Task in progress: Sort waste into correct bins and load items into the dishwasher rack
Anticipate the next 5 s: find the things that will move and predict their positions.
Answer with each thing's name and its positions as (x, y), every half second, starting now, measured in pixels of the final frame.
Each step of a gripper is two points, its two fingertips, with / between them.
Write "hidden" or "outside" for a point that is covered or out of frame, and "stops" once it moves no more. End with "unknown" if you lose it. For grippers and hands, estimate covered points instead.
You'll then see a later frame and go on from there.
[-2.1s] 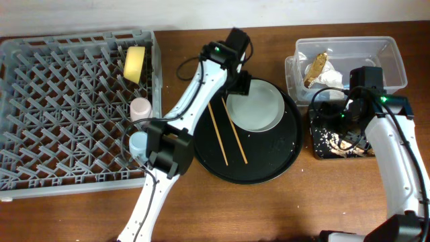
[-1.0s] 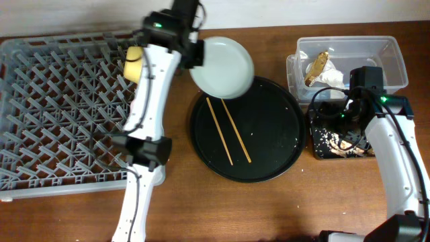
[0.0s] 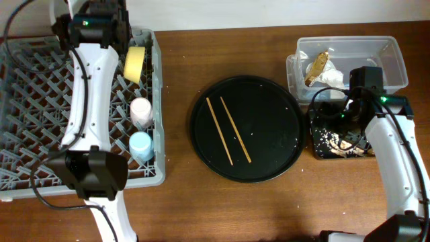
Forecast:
pale grey plate: (84, 22) hidden hidden hidden (103, 58) stops
wooden chopstick: (220, 131) (220, 131) (220, 131) (220, 131) (220, 131) (220, 131) (220, 131) (216, 129) (195, 117) (134, 123) (109, 126)
robot's left gripper: (55, 30)/(55, 30) (68, 45)/(68, 45) (77, 55)/(84, 53) (106, 40)/(143, 40) (187, 71)/(218, 78) (204, 113)/(227, 115) (214, 120)/(226, 118) (218, 123)/(218, 123) (208, 102)/(208, 102) (117, 111)/(117, 111) (112, 114)/(112, 114)

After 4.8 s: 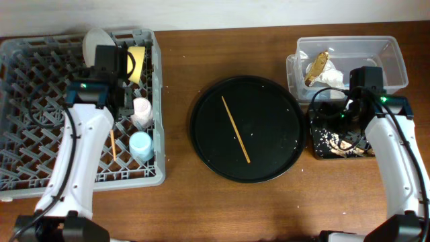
wooden chopstick: (111, 125) (107, 126) hidden hidden hidden (115, 114) stops
wooden chopstick: (236, 130) (236, 130) (236, 130) (236, 130) (236, 130) (235, 130) (230, 132) (226, 135) (215, 135) (175, 130) (136, 125)
robot's left gripper: (109, 106)/(109, 106) (106, 111)/(106, 111) (139, 81)/(172, 87) (212, 110)/(234, 110) (221, 100)/(245, 104) (236, 119)/(249, 121) (226, 110)/(239, 111) (217, 112)/(231, 105) (206, 124)/(218, 118) (219, 129)/(219, 129) (195, 89)/(195, 89)

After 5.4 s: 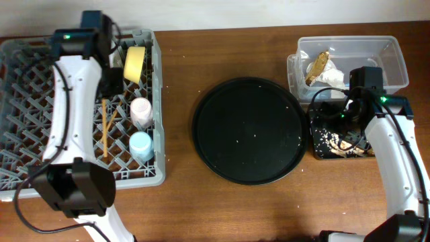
robot's left gripper: (110, 95)/(110, 95) (102, 110)/(110, 111) (112, 107)/(144, 108) (163, 77)/(193, 84) (164, 77)/(193, 84) (164, 77)/(194, 84) (164, 77)/(194, 84) (164, 77)/(194, 84) (152, 59)/(185, 72) (118, 116)/(156, 130) (122, 146)/(158, 155)
robot's right gripper: (317, 123)/(349, 138) (317, 123)/(349, 138) (317, 123)/(349, 138) (317, 123)/(349, 138) (352, 99)/(394, 112) (297, 143)/(333, 135) (292, 150)/(326, 143) stops

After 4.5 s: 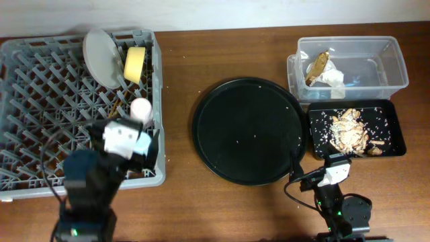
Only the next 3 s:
robot's left gripper: (118, 116)/(156, 130) (122, 146)/(158, 155) (123, 150)/(159, 158) (121, 146)/(158, 155) (125, 149)/(161, 158) stops

